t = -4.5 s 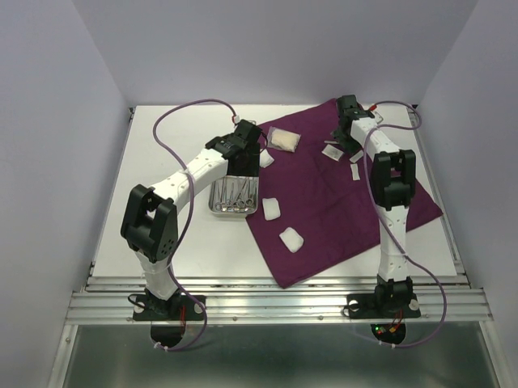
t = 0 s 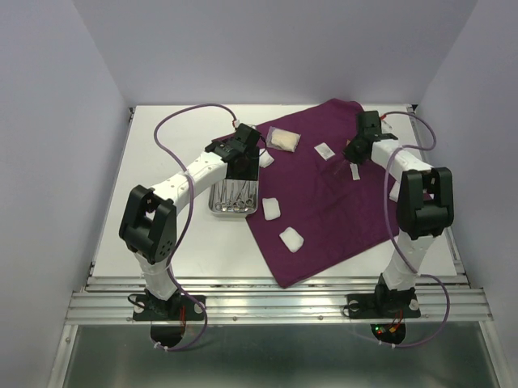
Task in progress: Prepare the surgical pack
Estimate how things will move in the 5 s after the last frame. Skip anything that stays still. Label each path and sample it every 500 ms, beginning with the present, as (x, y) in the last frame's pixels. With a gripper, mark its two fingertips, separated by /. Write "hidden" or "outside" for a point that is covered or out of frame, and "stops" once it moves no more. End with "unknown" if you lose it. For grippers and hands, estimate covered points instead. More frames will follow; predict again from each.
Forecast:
slim metal instrument: (341, 163) (304, 184) (299, 192) (295, 191) (277, 189) (259, 187) (244, 185) (243, 187) stops
left gripper: (228, 178)/(256, 179) (236, 178)/(265, 180) (268, 183)/(293, 186) (290, 191)/(302, 193) (273, 187)/(284, 188) (257, 182)/(266, 183) (242, 177)/(251, 178) (236, 173)/(250, 174) (229, 169)/(249, 170) (224, 166)/(250, 167) (225, 169)/(252, 169)
right gripper: (344, 155)/(348, 159) (311, 172)/(318, 177) (337, 171)/(356, 184) (354, 180)/(374, 195) (354, 181)/(374, 195) (354, 181)/(375, 196) (353, 180)/(374, 195) (349, 173)/(370, 186) (345, 166)/(366, 178) (334, 157)/(355, 166) (313, 148)/(332, 151)

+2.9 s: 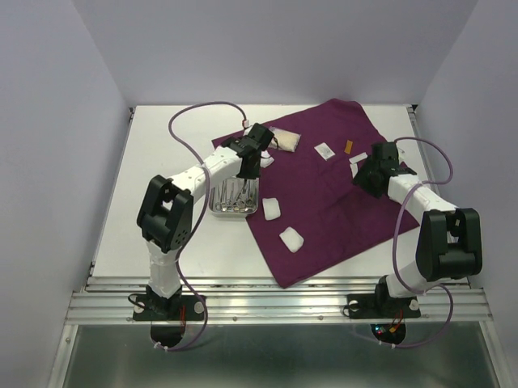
flat white packet: (325, 150) (325, 150) (325, 150) (325, 150) (325, 150) (326, 151) (328, 153) (331, 155) (325, 156) (317, 159) (310, 162)
left gripper: (244, 178)/(252, 179) (237, 174)/(251, 175) (231, 170)/(250, 171) (224, 166)/(248, 167) (225, 169)/(252, 169) (224, 170)/(251, 171) (224, 171)/(251, 171) (224, 171)/(251, 171) (224, 171)/(251, 171) (230, 171)/(256, 172) (238, 173)/(264, 173)
right gripper: (354, 182)/(375, 196) (350, 175)/(371, 188) (346, 167)/(367, 180) (342, 160)/(363, 171) (312, 148)/(332, 151) (316, 148)/(332, 151) (321, 149)/(332, 151) (326, 150)/(333, 151) (322, 150)/(327, 152) (318, 152)/(325, 155) (319, 156)/(329, 160)

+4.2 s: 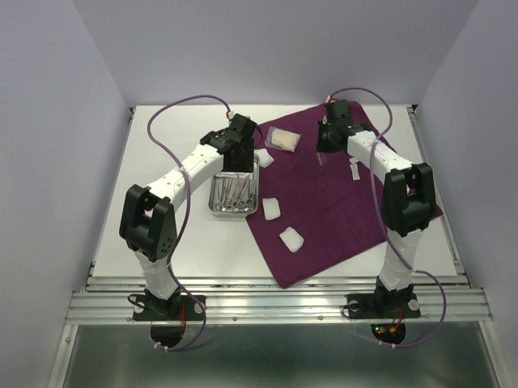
flat white packet: (321, 157) (314, 160) (307, 163) (301, 167) (294, 170) (287, 173) (283, 175) (283, 175) (284, 175) (285, 175) (286, 171)
left gripper: (224, 171)/(251, 171) (233, 172)/(259, 173) (242, 173)/(267, 174) (251, 174)/(275, 175) (260, 176)/(283, 176) (269, 177)/(291, 177) (276, 173)/(299, 173) (279, 171)/(303, 171) (281, 178)/(301, 179) (282, 178)/(297, 179) (282, 174)/(295, 174)
right gripper: (318, 150)/(323, 152) (318, 154)/(327, 157) (319, 158)/(330, 161) (319, 161)/(334, 166) (319, 165)/(338, 171) (320, 168)/(342, 176) stops

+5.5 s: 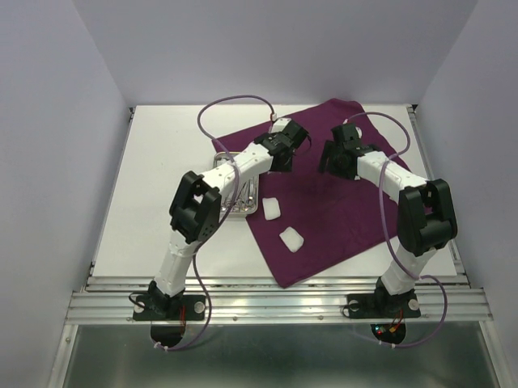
flat white packet: (276, 170) (243, 173) (239, 178) stops
narrow white strip: (355, 171) (355, 171) (355, 171) (355, 171) (355, 171) (354, 167) (315, 169) (274, 177) (248, 184) (236, 187) (236, 187)
left gripper: (272, 171)/(286, 171) (241, 170)/(254, 171) (237, 173)/(254, 175) (231, 162)/(258, 162) (235, 164)/(261, 165) (237, 164)/(264, 164) (237, 164)/(263, 165) (222, 162)/(248, 160) (197, 160)/(223, 151) (185, 158)/(212, 146) (185, 158)/(212, 146)
right gripper: (320, 171)/(344, 179) (321, 171)/(344, 179) (322, 170)/(345, 178) (344, 162)/(366, 172) (352, 168)/(360, 173) (353, 165)/(358, 168) (315, 168)/(320, 171) (284, 168)/(293, 171) (274, 160)/(291, 164) (291, 152)/(310, 158) (332, 143)/(348, 152)

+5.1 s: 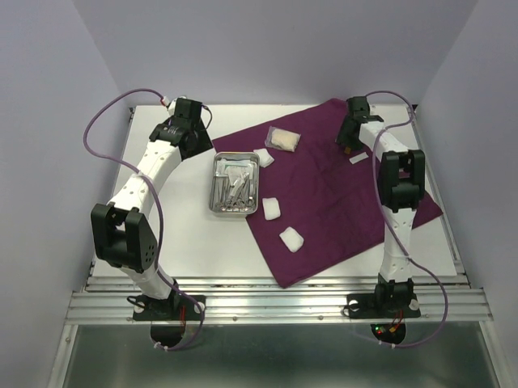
right gripper: (338, 142)/(353, 151) (342, 147)/(352, 153) (344, 150)/(353, 154) (342, 147)/(356, 153) (342, 147)/(357, 153) (343, 149)/(356, 154) (344, 151)/(355, 155) (345, 153)/(354, 156) (343, 153)/(355, 158) (344, 153)/(354, 158) (339, 154)/(347, 158)

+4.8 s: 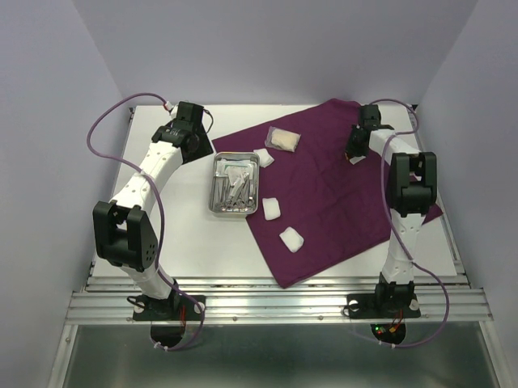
small orange strip: (347, 154) (341, 155) (337, 156) (337, 156) (337, 156) (338, 156) (328, 157) (274, 168) (247, 172) stops
right gripper: (346, 154)/(351, 157) (326, 156)/(340, 160) (313, 157)/(332, 161) (324, 153)/(342, 160) (332, 153)/(343, 159) (335, 153)/(340, 157) (326, 154)/(331, 157) (275, 167)/(280, 170) (249, 171)/(254, 173) (251, 167)/(264, 168) (330, 145)/(350, 154)

